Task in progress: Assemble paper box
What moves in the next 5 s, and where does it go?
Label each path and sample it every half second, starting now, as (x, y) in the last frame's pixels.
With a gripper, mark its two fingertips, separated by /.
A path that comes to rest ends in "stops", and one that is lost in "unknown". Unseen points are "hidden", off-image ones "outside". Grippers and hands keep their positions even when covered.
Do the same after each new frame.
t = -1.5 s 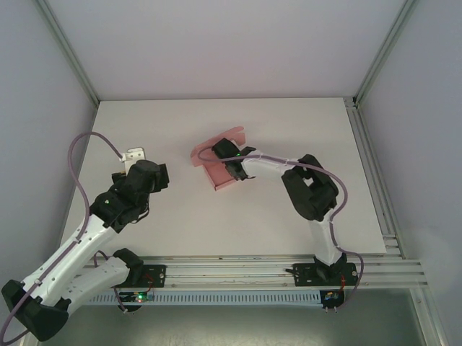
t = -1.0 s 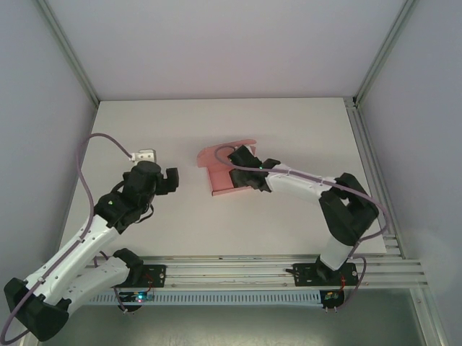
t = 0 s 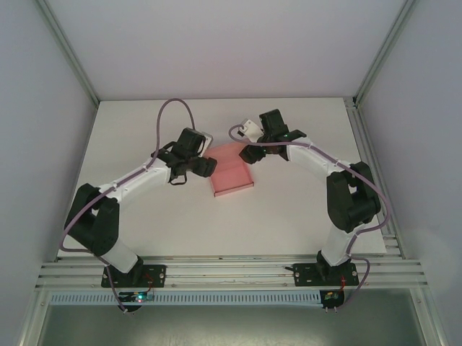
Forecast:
pink paper box: (228, 168) (226, 163) (224, 158) (223, 153) (223, 153) (221, 161) (219, 173) (216, 178) (215, 180) stops
robot's left gripper: (193, 154)/(210, 164) (198, 152)/(205, 157) (200, 155)/(201, 155) (203, 144)/(203, 144) (205, 148)/(206, 148) (202, 157)/(203, 157) (191, 170)/(212, 172) (176, 165)/(202, 161) (188, 175)/(206, 168) (192, 181)/(203, 176) (193, 182)/(203, 178)
robot's right gripper: (242, 151)/(252, 139) (247, 149)/(247, 149) (246, 151)/(246, 151) (240, 135)/(241, 135) (239, 144)/(240, 144) (237, 154)/(237, 154) (237, 164)/(237, 164) (235, 167)/(235, 167) (233, 170)/(233, 170) (229, 191)/(241, 184) (239, 193)/(259, 178)

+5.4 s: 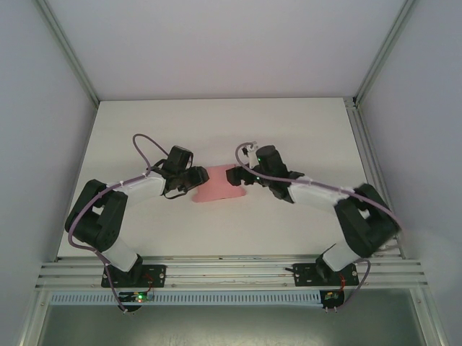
pink paper box: (218, 183) (220, 183) (221, 186) (220, 192) (219, 191) (219, 190) (220, 189) (229, 170) (236, 157) (238, 155) (236, 159)
robot's left gripper: (197, 181)/(207, 177) (199, 182)/(208, 179) (201, 182)/(207, 181) (201, 186)/(204, 185) (200, 185)/(202, 183) (199, 185)/(201, 185) (200, 185)/(201, 184) (192, 165)/(208, 164) (214, 154)/(229, 180) (224, 148)/(230, 174) (226, 150)/(229, 165)
robot's right gripper: (229, 169)/(247, 163) (232, 178)/(239, 176) (235, 175)/(248, 175) (234, 177)/(248, 179) (230, 175)/(240, 179) (233, 177)/(245, 180) (225, 182)/(234, 186) (231, 170)/(235, 173) (243, 148)/(246, 156) (241, 147)/(244, 156) (238, 146)/(240, 155)

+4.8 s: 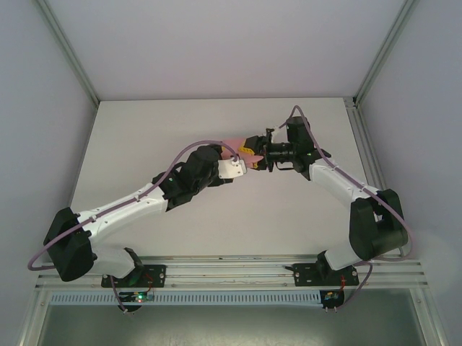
pink paper box: (239, 154) (232, 168) (224, 183) (218, 190) (215, 192) (214, 194) (213, 195) (215, 194) stops
robot's left gripper: (224, 148)/(229, 167) (226, 154)/(229, 166) (214, 173)/(216, 183) (215, 185)/(214, 200) (208, 190)/(208, 202) (209, 193)/(208, 203) (210, 193)/(210, 203) (205, 190)/(206, 205) (205, 190)/(206, 201) stops
robot's right gripper: (239, 148)/(241, 157) (237, 140)/(243, 160) (285, 130)/(307, 136) (255, 158)/(271, 153) (248, 170)/(259, 165) (235, 187)/(239, 181) (234, 183)/(236, 180) (238, 180)/(238, 180) (235, 176)/(236, 176) stops

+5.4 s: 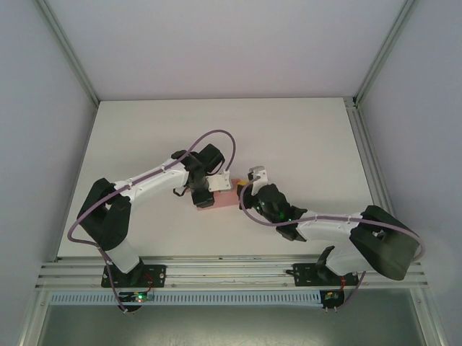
pink paper box: (218, 195) (213, 197) (210, 199) (211, 198) (209, 199) (209, 199) (209, 198) (210, 199) stops
robot's left gripper: (206, 191)/(207, 201) (209, 181)/(214, 201) (197, 165)/(214, 187) (177, 189)/(190, 195) (176, 191)/(184, 195) (181, 196)/(182, 196) (187, 196)/(187, 196) (189, 200)/(189, 200) (185, 201)/(185, 201) (187, 208)/(188, 208) (191, 203)/(191, 203)
robot's right gripper: (238, 183)/(238, 183) (234, 184)/(234, 184) (232, 185)/(232, 185) (230, 183)/(231, 183) (230, 184)/(230, 184) (229, 184)/(229, 184) (229, 184)/(229, 184) (229, 185)/(229, 185) (228, 185)/(229, 185) (228, 185)/(229, 185) (223, 190)/(235, 184)

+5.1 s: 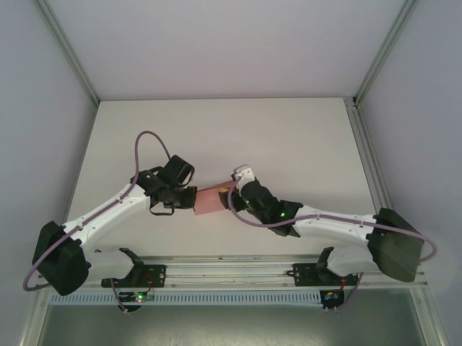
robot's right gripper: (222, 188)/(240, 180) (226, 166)/(241, 164) (224, 179)/(234, 176) (224, 180)/(233, 179) (225, 176)/(231, 176) (227, 177)/(230, 177) (227, 174)/(229, 175) (228, 176)/(229, 176) (229, 180)/(232, 179) (234, 190)/(241, 188) (233, 183)/(236, 182)

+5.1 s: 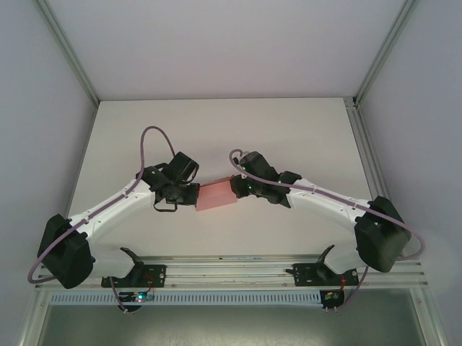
robot's left gripper: (192, 198)/(192, 198) (192, 198)/(192, 198) (192, 198)/(193, 198) (194, 196)/(194, 196) (195, 195)/(195, 195) (195, 195)/(195, 195) (194, 195)/(194, 195) (194, 195)/(194, 195) (194, 194)/(197, 195) (179, 196)/(204, 198) (181, 200)/(199, 192)
robot's right gripper: (232, 181)/(236, 180) (233, 180)/(235, 180) (230, 176)/(230, 176) (235, 176)/(235, 176) (239, 178)/(239, 178) (237, 178)/(237, 178) (233, 183)/(251, 175) (223, 167)/(241, 163) (226, 173)/(235, 172) stops

